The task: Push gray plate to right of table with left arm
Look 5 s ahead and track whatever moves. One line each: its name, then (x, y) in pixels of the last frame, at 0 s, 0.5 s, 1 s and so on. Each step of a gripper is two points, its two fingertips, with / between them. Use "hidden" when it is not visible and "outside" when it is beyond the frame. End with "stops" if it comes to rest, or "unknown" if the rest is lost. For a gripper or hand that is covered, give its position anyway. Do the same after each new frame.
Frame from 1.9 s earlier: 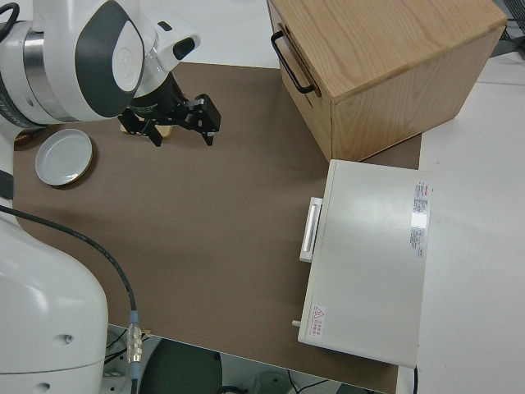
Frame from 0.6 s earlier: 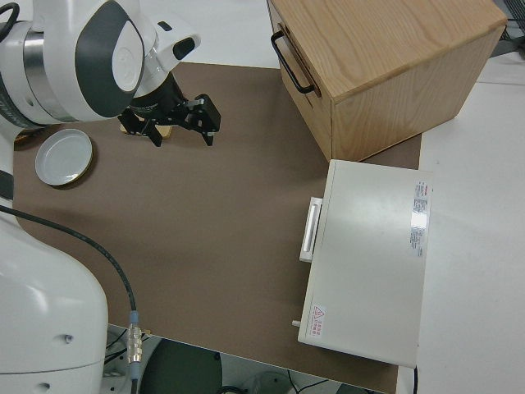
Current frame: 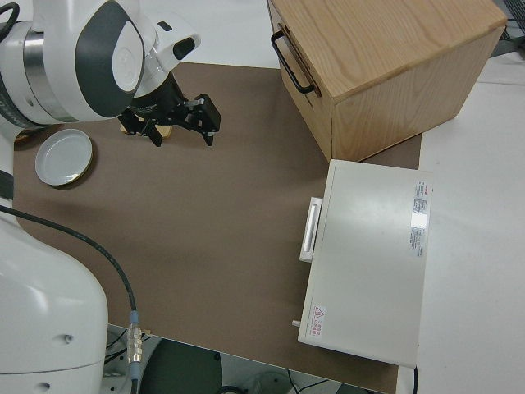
gray plate: (64, 157) (64, 157) (64, 157) (64, 157) (64, 157) (64, 157) (64, 157) (64, 157) (66, 158) (71, 161) (77, 164)
left gripper: outside outside outside outside outside (39, 165)/(7, 177) (42, 166)/(14, 179) (46, 168)/(22, 180) (49, 170)/(31, 181) (53, 173)/(41, 181) (57, 177)/(51, 181)

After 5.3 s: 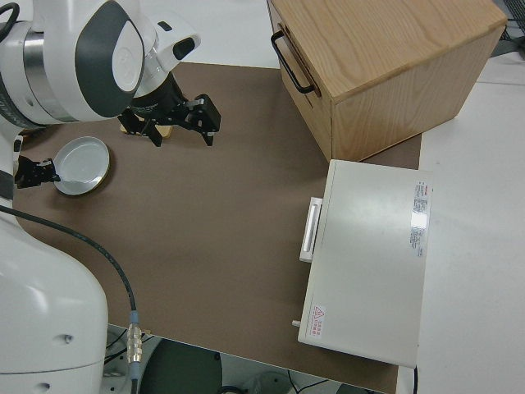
gray plate: (81, 166) (108, 186) (136, 205) (163, 212) (179, 213) (193, 214) stops
left gripper: (60, 179)/(58, 181) (88, 203)/(87, 204) (117, 225)/(115, 226) (145, 234)/(143, 236) (160, 235)/(158, 237) (175, 236)/(173, 238) (157, 217)/(144, 221) (130, 192)/(105, 200) (103, 167)/(66, 179) outside outside

